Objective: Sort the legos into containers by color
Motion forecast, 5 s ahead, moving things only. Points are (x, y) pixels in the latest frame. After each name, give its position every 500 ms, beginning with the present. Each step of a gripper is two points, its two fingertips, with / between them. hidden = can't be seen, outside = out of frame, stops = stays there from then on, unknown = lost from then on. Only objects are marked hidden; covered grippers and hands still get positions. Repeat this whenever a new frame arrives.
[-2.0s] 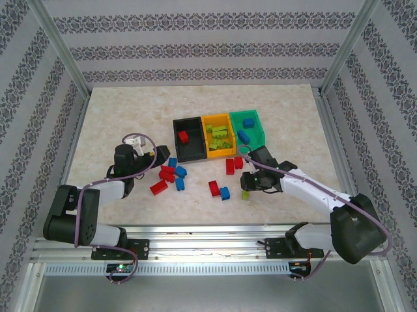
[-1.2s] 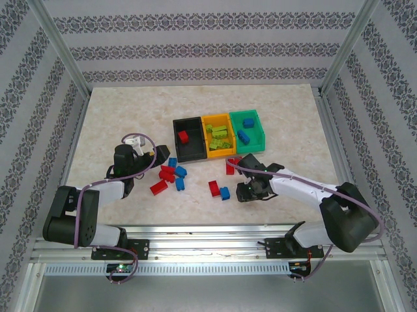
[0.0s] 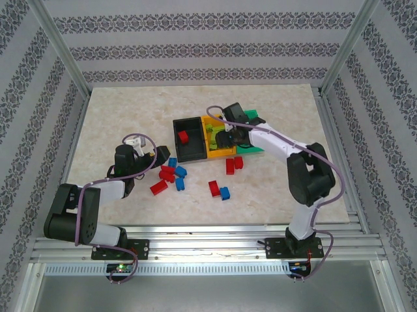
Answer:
blue lego brick: (225, 193) (225, 193) hidden hidden hidden (246, 129) stops
robot's left gripper: (154, 154)/(168, 149) (153, 153)/(168, 148) (153, 153)/(167, 148) (153, 154)/(167, 149) (153, 154)/(168, 149) (153, 154)/(168, 149) (154, 155)/(168, 150) (155, 159)/(171, 155) (168, 185)/(182, 186) (173, 185)/(186, 186) (181, 185)/(187, 186)
robot's right gripper: (220, 141)/(231, 139) (226, 178)/(237, 174) (223, 196)/(234, 191) (224, 195)/(230, 193) (247, 150)/(254, 151) (240, 138)/(253, 140) (235, 158)/(248, 156) (230, 160)/(243, 158) (229, 158)/(242, 156) (230, 156)/(242, 155) (234, 155)/(246, 155)

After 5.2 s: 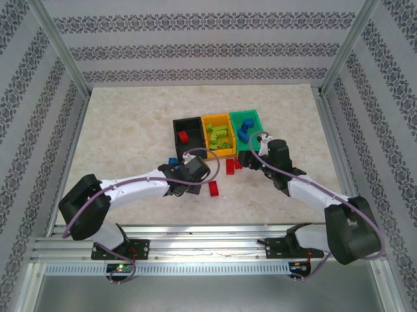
blue lego brick: (244, 128) hidden hidden hidden (237, 123) stops
robot's left gripper: (188, 181)/(195, 183) (230, 145)/(236, 148) (252, 119)/(259, 121) (239, 126)/(252, 130) (202, 151)/(215, 154) (180, 166)/(192, 170) (173, 166)/(184, 171) (177, 166)/(187, 172) (175, 165)/(186, 172) (175, 169)/(182, 172) (204, 149)/(211, 151)
robot's right gripper: (240, 153)/(252, 154) (252, 151)/(266, 153) (259, 152)/(274, 155) (258, 154)/(273, 157) (253, 159)/(267, 161) (249, 161)/(263, 163) (247, 161)/(261, 162) (246, 161)/(261, 162) (245, 161)/(259, 163) (245, 162)/(259, 163) (254, 157)/(267, 162)

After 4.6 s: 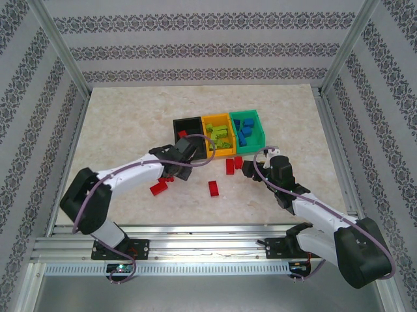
blue lego brick: hidden (171, 162) (171, 162) (171, 162) hidden hidden hidden hidden hidden (177, 137) hidden
robot's left gripper: (179, 166)/(185, 170) (215, 140)/(222, 142) (244, 116)/(256, 118) (225, 132)/(239, 134) (178, 152)/(193, 153) (162, 162)/(175, 164) (163, 166)/(175, 169) (165, 163)/(174, 166) (164, 161)/(170, 163) (175, 143)/(181, 143) (236, 121)/(242, 123)
robot's right gripper: (245, 162)/(259, 163) (257, 155)/(269, 161) (259, 155)/(269, 162) stops

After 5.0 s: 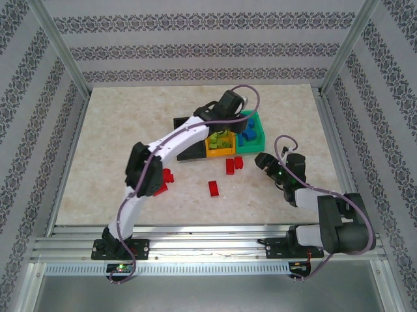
long red lego brick: (230, 166) (230, 166) (230, 166) (230, 166) (230, 166) (232, 165) (224, 161) (209, 154) (195, 145) (195, 137) (196, 139)
small red lego brick: (238, 162) (238, 162) (238, 162) (238, 162) hidden hidden hidden hidden (201, 140) hidden hidden
robot's left gripper: (236, 122)/(241, 123) (236, 126)/(249, 132) (213, 140)/(227, 147) (164, 151)/(179, 154) (144, 161)/(160, 161) (145, 164)/(159, 164) stops
robot's right gripper: (257, 156)/(266, 163) (258, 154)/(267, 162) (258, 154)/(267, 161) (251, 155)/(261, 161) (236, 155)/(248, 157) (236, 165)/(244, 165) (237, 162)/(243, 162) (227, 159)/(232, 158) (199, 144)/(204, 143) (199, 135)/(206, 133) (200, 137)/(209, 135)

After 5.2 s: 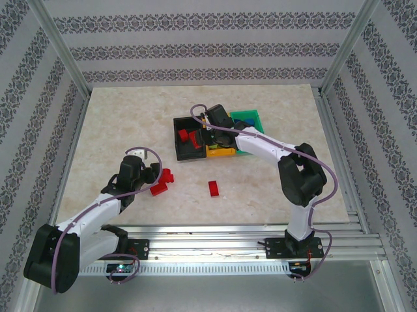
long red lego brick: (214, 189) (214, 189) (214, 189) (214, 189) (214, 189) (214, 189) (214, 189) hidden hidden hidden (194, 149)
robot's right gripper: (199, 138)/(209, 136) (192, 134)/(204, 132) (195, 143)/(206, 141) (207, 173)/(218, 169) (214, 184)/(225, 179) (215, 192)/(226, 187) (211, 194)/(222, 189) (205, 193)/(217, 189) (206, 194)/(217, 188) (206, 192)/(211, 189) (194, 155)/(200, 153)

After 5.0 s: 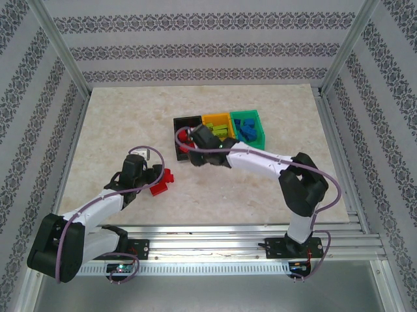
long red lego brick: (166, 178) (166, 178) (166, 178) (166, 178) (166, 178) (166, 178) (169, 177) (176, 180) (181, 169) (188, 144) (193, 124)
robot's left gripper: (145, 168)/(160, 167) (145, 168)/(160, 168) (146, 170)/(160, 169) (139, 169)/(152, 165) (136, 171)/(148, 166) (138, 170)/(149, 164) (140, 171)/(151, 165) (141, 170)/(151, 164) (142, 169)/(152, 163) stops
robot's right gripper: (194, 156)/(200, 154) (190, 138)/(199, 136) (185, 166)/(194, 162) (171, 179)/(179, 172) (166, 180)/(173, 172) (166, 183)/(173, 176) (171, 184)/(175, 180) (178, 189)/(181, 186) (183, 188)/(186, 185) (189, 161)/(193, 158) (189, 132)/(194, 131)

